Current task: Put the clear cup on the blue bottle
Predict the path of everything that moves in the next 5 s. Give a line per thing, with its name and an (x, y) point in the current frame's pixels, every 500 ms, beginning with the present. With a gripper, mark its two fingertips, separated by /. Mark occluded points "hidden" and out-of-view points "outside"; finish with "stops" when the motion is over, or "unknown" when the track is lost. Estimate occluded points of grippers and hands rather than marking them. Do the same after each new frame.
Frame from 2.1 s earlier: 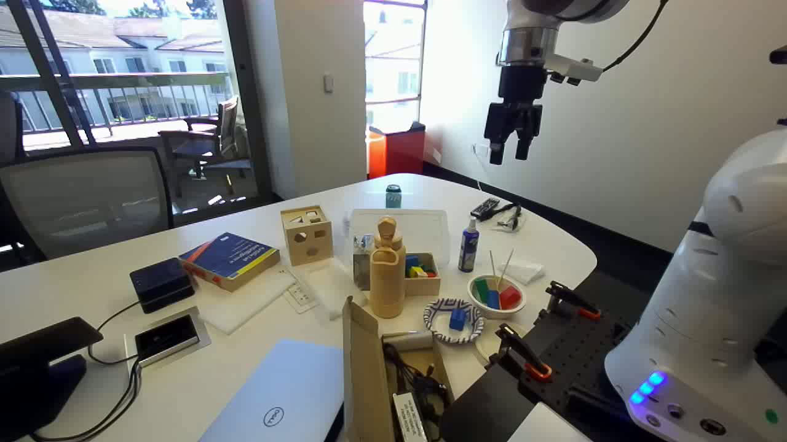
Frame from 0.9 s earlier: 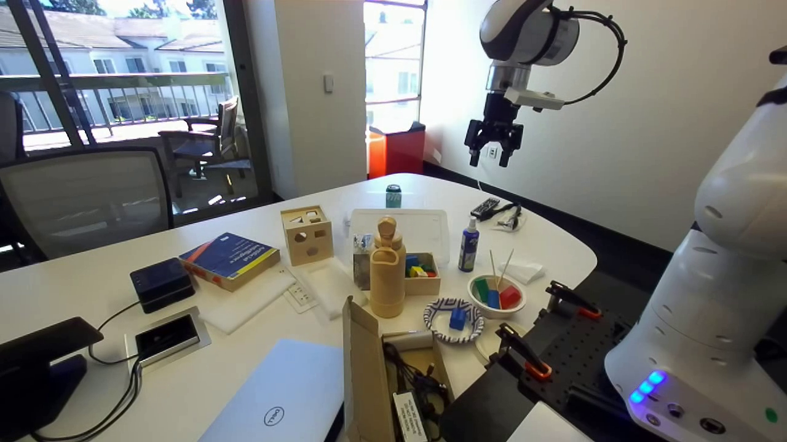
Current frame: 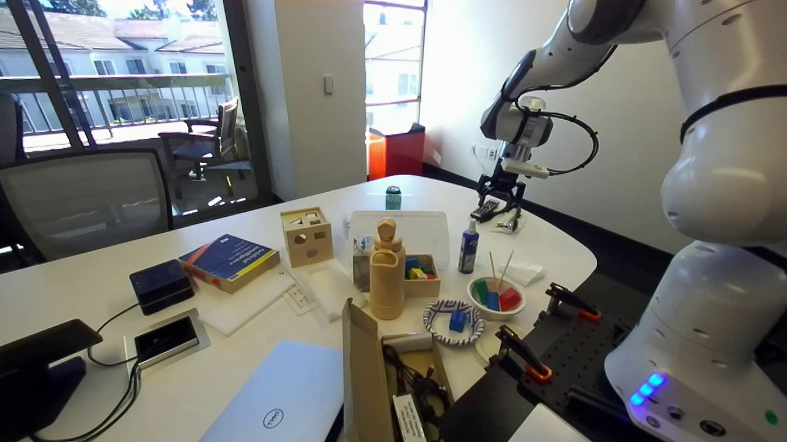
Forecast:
gripper: (506, 210)/(482, 206) (492, 239)/(470, 234) (493, 239)/(469, 233) (495, 249)/(469, 243) (503, 260)/(476, 255) (502, 259)/(476, 253) (498, 257)/(472, 252) (492, 259)/(475, 255) (490, 259)/(477, 256) stops

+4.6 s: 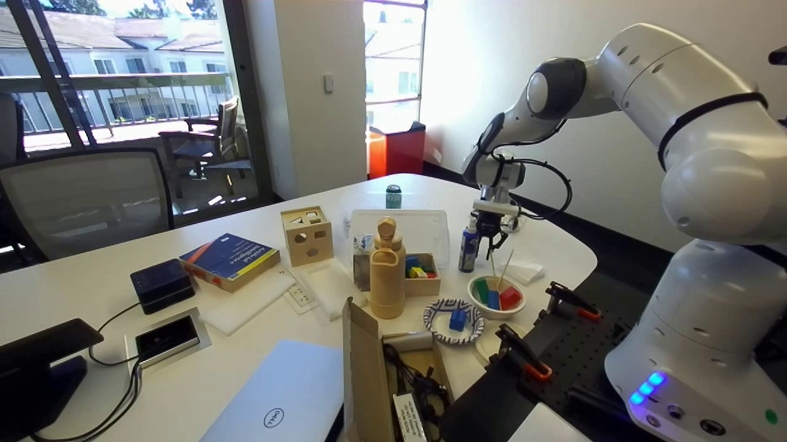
small clear cup: (482, 254) (482, 247) (481, 239) (481, 231) (484, 212) (487, 203) (482, 205) (476, 207) stops
gripper: (487, 260)/(477, 257) (485, 261)/(479, 259) (486, 258)/(479, 256) (486, 235)/(479, 234) (488, 215)/(480, 213) (490, 210)/(482, 208) (484, 210)/(476, 209) (479, 212)/(471, 210) stops

